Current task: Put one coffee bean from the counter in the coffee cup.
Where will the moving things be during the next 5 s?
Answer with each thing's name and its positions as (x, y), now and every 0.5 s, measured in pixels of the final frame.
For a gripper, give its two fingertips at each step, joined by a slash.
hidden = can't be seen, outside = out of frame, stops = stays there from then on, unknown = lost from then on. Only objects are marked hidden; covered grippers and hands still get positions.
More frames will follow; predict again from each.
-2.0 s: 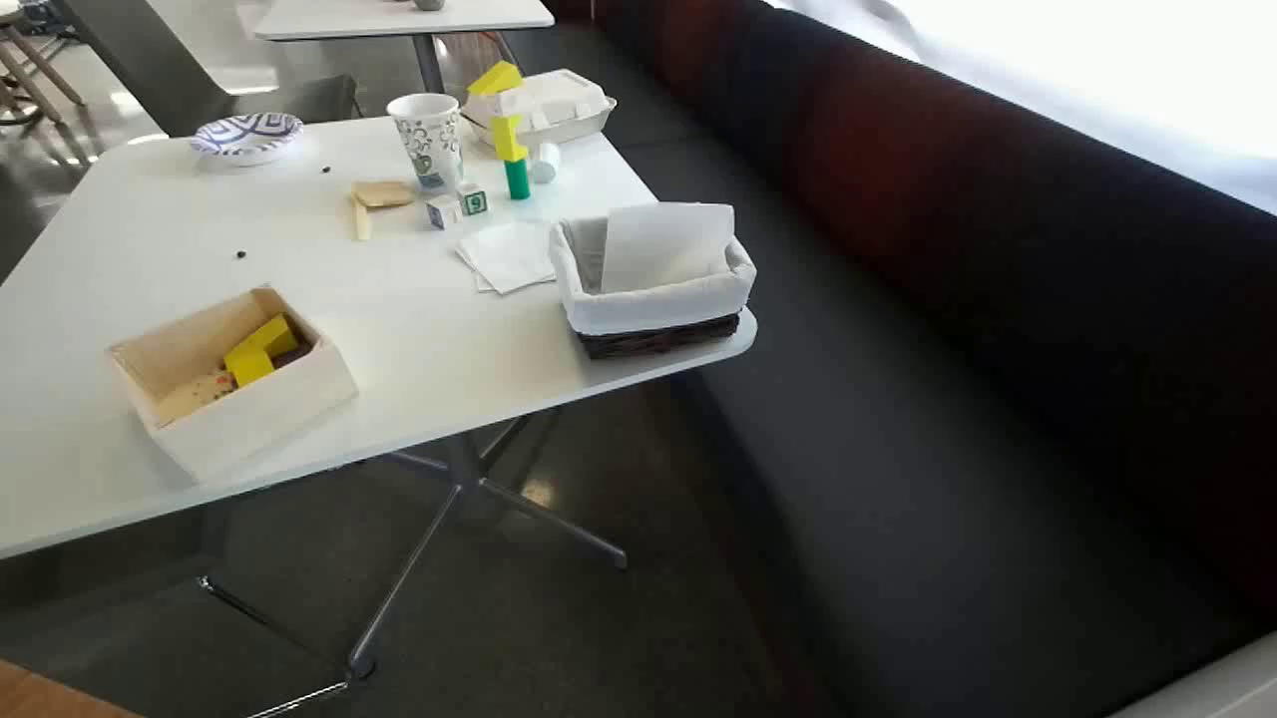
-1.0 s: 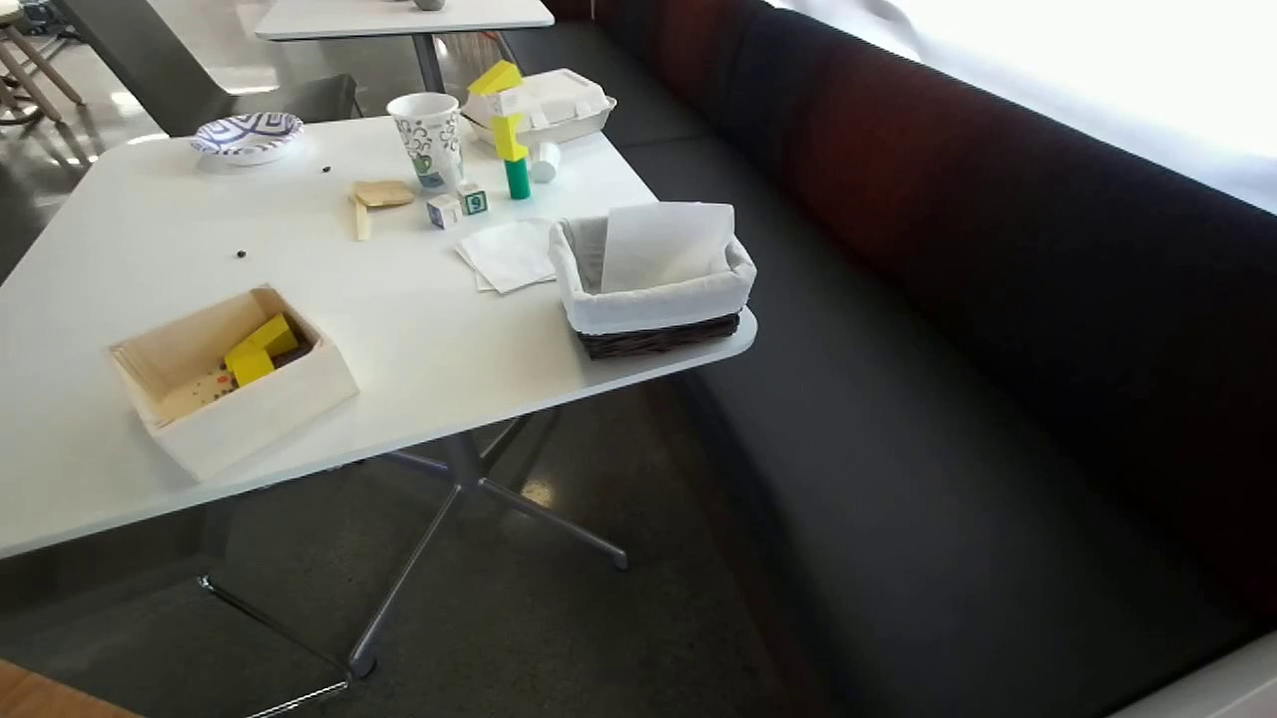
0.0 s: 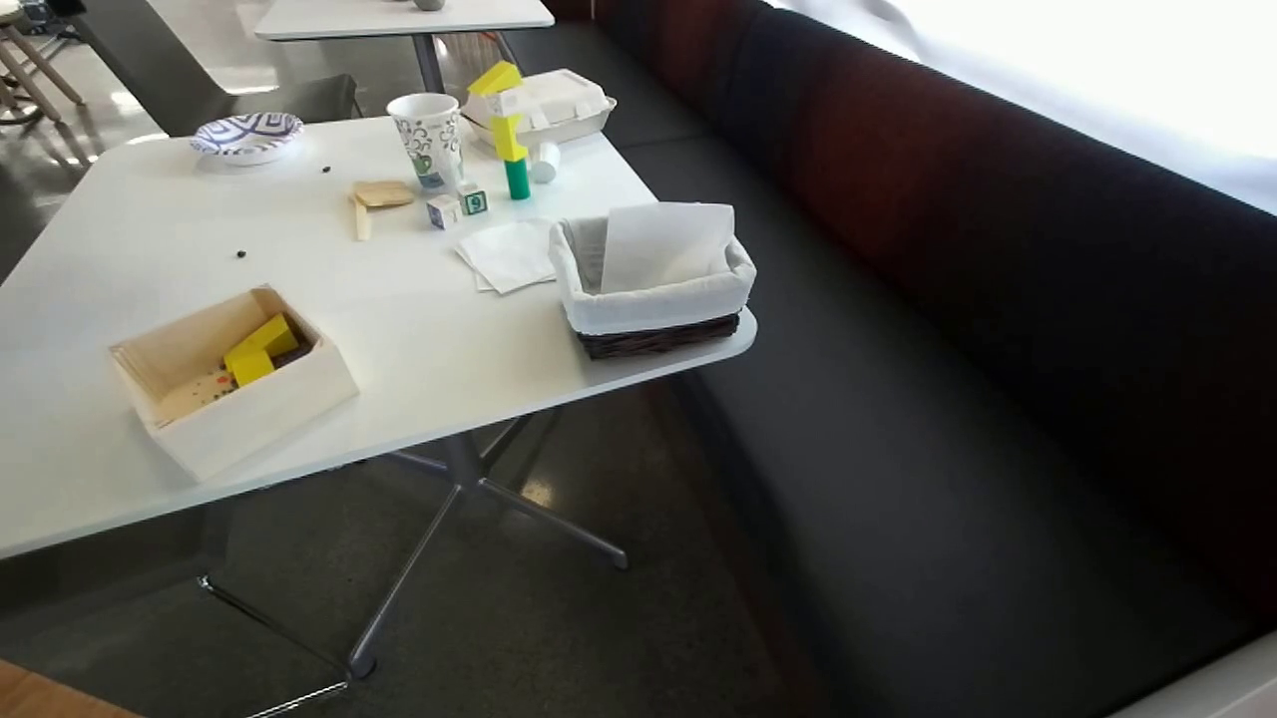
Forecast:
gripper: (75, 13)/outside (206, 72)/(151, 65) (237, 83)/(185, 76) (238, 81)/(187, 73) (269, 108)/(220, 99) (303, 136)/(258, 122) (334, 151)/(291, 138) (344, 164)/(309, 153) (338, 173)/(307, 165) (334, 171)/(307, 165) (341, 174)/(318, 168)

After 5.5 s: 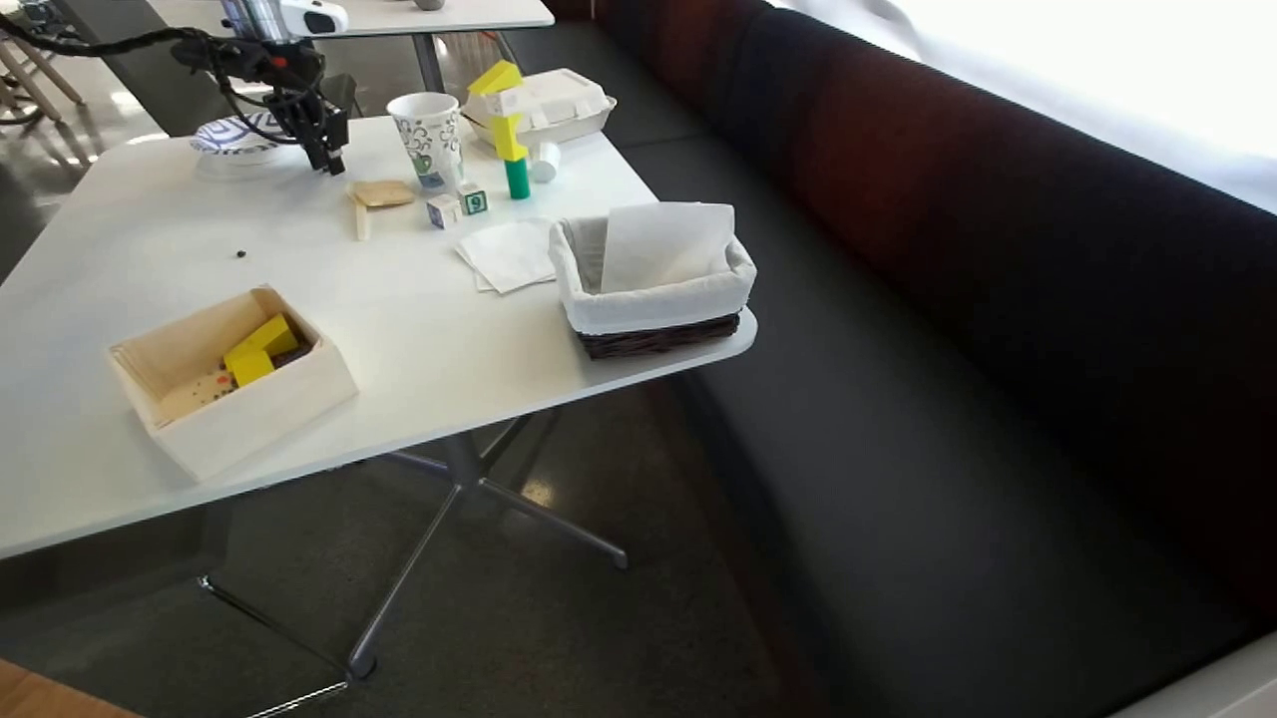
dark coffee bean: (325, 170) (325, 169) (321, 167) (319, 161) (319, 154) (318, 125) (351, 56) (378, 67) (405, 77) (427, 86) hidden
gripper: (340, 172)/(323, 168) (339, 172)/(321, 168) (326, 170)/(322, 169) (324, 161)/(321, 161) (324, 156)/(321, 156) (320, 127)/(318, 126) (357, 59)/(356, 58) (355, 60)/(354, 59) (409, 66)/(408, 65) (432, 89)/(430, 87) (432, 92)/(418, 82)

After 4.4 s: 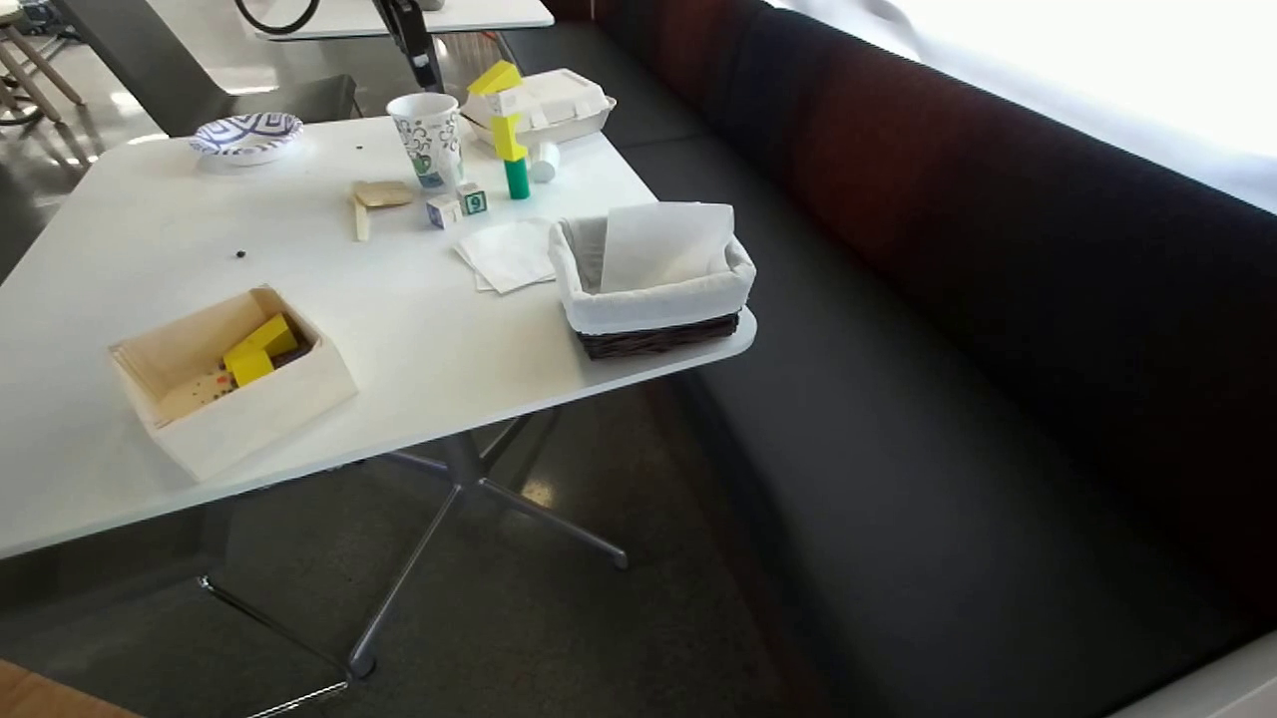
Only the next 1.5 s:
gripper: (431, 86)/(429, 84) (432, 92)/(421, 84) (429, 87)/(410, 73) (412, 81)/(389, 67)

